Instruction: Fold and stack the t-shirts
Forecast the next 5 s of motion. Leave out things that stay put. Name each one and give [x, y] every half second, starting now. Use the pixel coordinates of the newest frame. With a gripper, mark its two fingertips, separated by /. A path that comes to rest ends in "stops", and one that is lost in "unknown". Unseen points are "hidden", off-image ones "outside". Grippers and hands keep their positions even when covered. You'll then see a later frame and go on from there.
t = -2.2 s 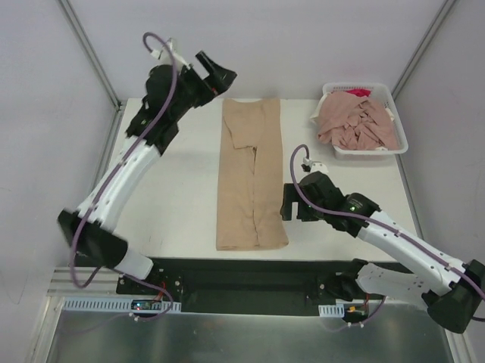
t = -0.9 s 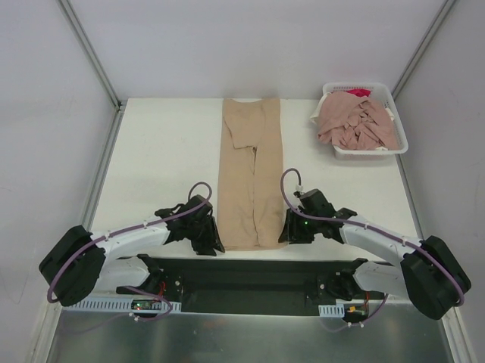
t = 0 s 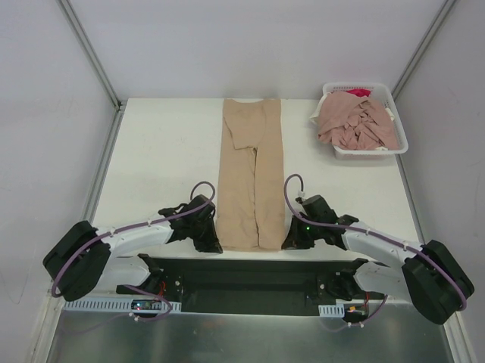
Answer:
tan t-shirt: [252, 176] [253, 175] [254, 155] [256, 149] [256, 148] [256, 147] [256, 147] [256, 148] [253, 150] [250, 154] [249, 177]
robot's left gripper: [221, 250]/[222, 250] [223, 236]/[223, 236] [232, 178]/[232, 178] [232, 153]/[232, 153] [232, 150]/[232, 150] [222, 152]/[243, 145] [215, 189]/[235, 181] [221, 191]/[226, 188] [224, 191]/[224, 191] [221, 196]/[222, 196] [217, 213]/[217, 213]
robot's right gripper: [282, 248]/[283, 248] [284, 239]/[284, 239] [285, 179]/[285, 179] [289, 153]/[290, 153] [286, 152]/[288, 152] [274, 149]/[295, 152] [278, 184]/[299, 190] [280, 190]/[301, 197] [279, 190]/[293, 195] [282, 195]/[282, 195] [286, 214]/[286, 214]

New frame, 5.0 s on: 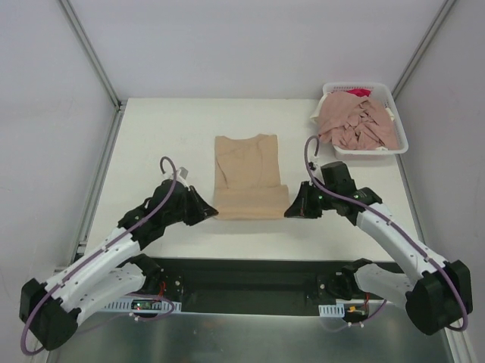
tan t-shirt: [249, 179] [246, 178] [242, 177] [242, 174] [242, 169] [242, 161] [240, 160] [238, 157] [238, 156] [246, 182] [255, 216]
robot's left gripper: [215, 211]/[215, 211] [205, 203]/[206, 202] [199, 178]/[200, 178] [204, 157]/[204, 156] [210, 140]/[211, 140] [208, 139]/[213, 136] [202, 141]/[222, 129] [217, 139]/[235, 127] [218, 137]/[233, 124] [219, 165]/[236, 152] [219, 194]/[240, 182]
robot's right gripper: [286, 215]/[286, 215] [278, 201]/[278, 201] [275, 183]/[275, 183] [278, 168]/[278, 168] [279, 150]/[279, 150] [272, 139]/[278, 142] [258, 137]/[273, 142] [248, 130]/[263, 135] [247, 128]/[261, 134] [249, 152]/[265, 157] [260, 179]/[279, 181]

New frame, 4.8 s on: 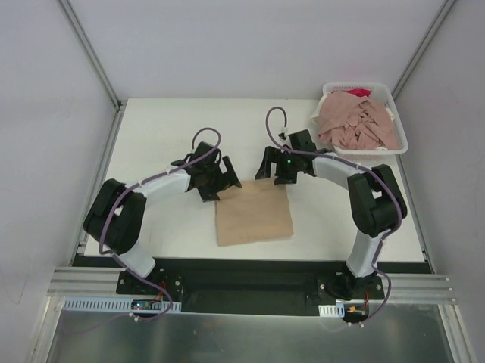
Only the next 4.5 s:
tan t-shirt: [253, 213] [254, 215] [254, 215] [254, 215] [257, 215] [315, 207] [352, 202] [358, 201] stops
robot's left gripper: [219, 196]/[240, 184] [222, 193]/[244, 181] [222, 190]/[243, 178] [222, 189]/[242, 177] [221, 168]/[242, 158] [207, 163]/[230, 156] [195, 158]/[218, 149] [194, 160]/[217, 151] [165, 198]/[189, 185] [151, 203]/[176, 187]
robot's right gripper: [256, 177]/[274, 182] [269, 176]/[290, 177] [283, 208]/[306, 210] [284, 215]/[296, 217] [291, 218]/[291, 218] [350, 206]/[350, 206] [390, 197]/[394, 197] [381, 178]/[408, 190] [341, 187]/[361, 199] [337, 183]/[356, 193]

